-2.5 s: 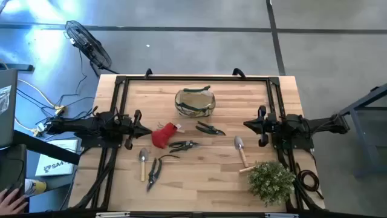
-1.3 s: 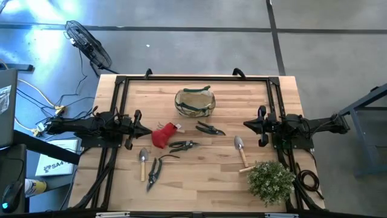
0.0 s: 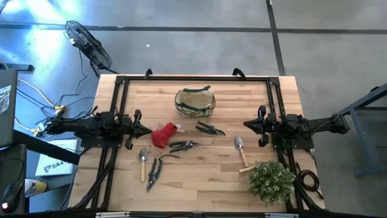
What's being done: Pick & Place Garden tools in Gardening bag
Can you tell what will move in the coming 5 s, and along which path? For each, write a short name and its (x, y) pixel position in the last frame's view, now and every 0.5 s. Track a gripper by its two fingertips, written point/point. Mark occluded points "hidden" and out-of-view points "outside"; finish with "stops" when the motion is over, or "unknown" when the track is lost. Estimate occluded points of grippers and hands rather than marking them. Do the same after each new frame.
robot's left gripper: (153, 132)/(153, 132) (153, 129)/(153, 130) (153, 123)/(152, 133) (152, 115)/(153, 126) (156, 117)/(160, 128) (160, 128)/(166, 137) (161, 130)/(168, 138) (161, 130)/(168, 138) (162, 132)/(168, 140) (163, 133)/(167, 139) (165, 134)/(166, 136)

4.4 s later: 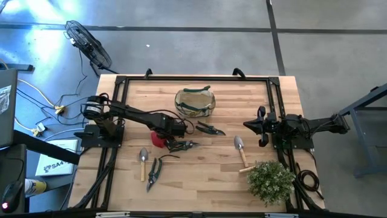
red gardening glove: (163, 135) (163, 134) (164, 132) (188, 119) (205, 113) (205, 118) (195, 127) (193, 130) (197, 128) (201, 128) (202, 129)
robot's left gripper: (162, 132)/(167, 140) (164, 135)/(165, 136) (165, 131)/(166, 133) (182, 116)/(182, 118) (202, 116)/(203, 118) (202, 115)/(203, 117) (196, 125)/(196, 127) (195, 129)/(195, 131) (200, 127)/(200, 130) (204, 126)/(204, 128) (204, 127)/(204, 129)
robot's right gripper: (243, 124)/(243, 124) (243, 124)/(243, 124) (244, 123)/(244, 123) (246, 120)/(246, 115) (248, 124)/(247, 113) (242, 124)/(240, 112) (224, 132)/(222, 118) (214, 134)/(214, 120) (213, 132)/(214, 118) (208, 132)/(210, 118) (203, 132)/(205, 118)

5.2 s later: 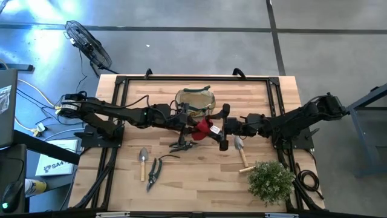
red gardening glove: (202, 129) (202, 129) (203, 129) (203, 129) (203, 129) (203, 130) (203, 132) (206, 133) (211, 123) (210, 110) (206, 104)
robot's left gripper: (204, 127)/(204, 129) (204, 127)/(204, 129) (204, 127)/(204, 130) (204, 127)/(204, 131) (204, 127)/(204, 131) (204, 129)/(203, 133) (204, 126)/(202, 137) (202, 125)/(201, 136) (197, 126)/(196, 138) (195, 129)/(194, 140) (193, 134)/(192, 145)
robot's right gripper: (204, 133)/(205, 119) (204, 133)/(204, 120) (204, 127)/(204, 123) (204, 127)/(204, 125) (204, 127)/(204, 125) (204, 127)/(204, 125) (204, 127)/(204, 125) (207, 130)/(207, 128) (216, 119)/(216, 117) (212, 105)/(213, 104) (207, 101)/(208, 99)

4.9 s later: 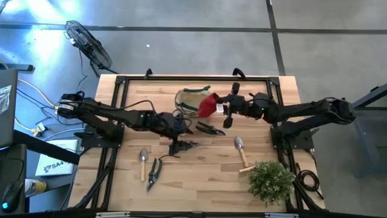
red gardening glove: (208, 105) (196, 100) (201, 87) (197, 95) (196, 96) (197, 99) (200, 101) (203, 104) stops
robot's right gripper: (210, 102)/(211, 100) (198, 95)/(198, 94) (201, 84)/(202, 83) (198, 91)/(198, 90) (197, 92)/(197, 91) (197, 95)/(198, 94) (201, 98)/(202, 97) (204, 101)/(204, 100) (203, 103)/(204, 101) (203, 104)/(205, 100) (201, 106)/(205, 98)

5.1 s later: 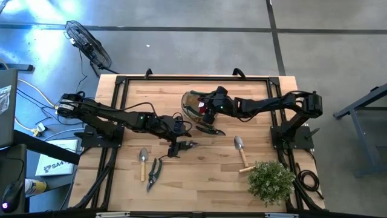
robot's left gripper: (191, 137)/(191, 148) (191, 137)/(191, 148) (191, 137)/(190, 148) (189, 137)/(189, 148) (190, 137)/(189, 148) (189, 138)/(189, 149) (190, 138)/(189, 149) (186, 140)/(185, 150) stops
robot's right gripper: (201, 106)/(205, 98) (201, 107)/(206, 98) (203, 104)/(208, 94) (211, 118)/(215, 106) (226, 140)/(227, 129) (237, 142)/(243, 134) (241, 152)/(248, 145) (237, 156)/(243, 148) (212, 140)/(215, 130) (204, 143)/(205, 133) (203, 136)/(205, 126)

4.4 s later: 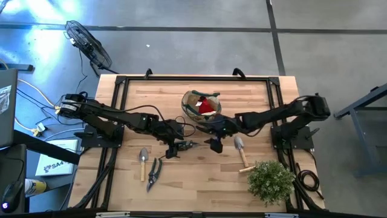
green-handled pruning shears: (210, 129) (209, 129) (208, 129) (206, 129) (205, 129) (204, 129) (204, 130) (212, 139) (231, 115) (244, 112) (247, 106)
robot's right gripper: (205, 142)/(206, 133) (203, 138)/(204, 128) (203, 137)/(204, 127) (202, 138)/(203, 129) (202, 138)/(204, 129) (203, 135)/(204, 129) (204, 136)/(204, 135) (207, 141)/(207, 140) (226, 118)/(227, 116) (244, 114)/(244, 113) (246, 110)/(246, 109)

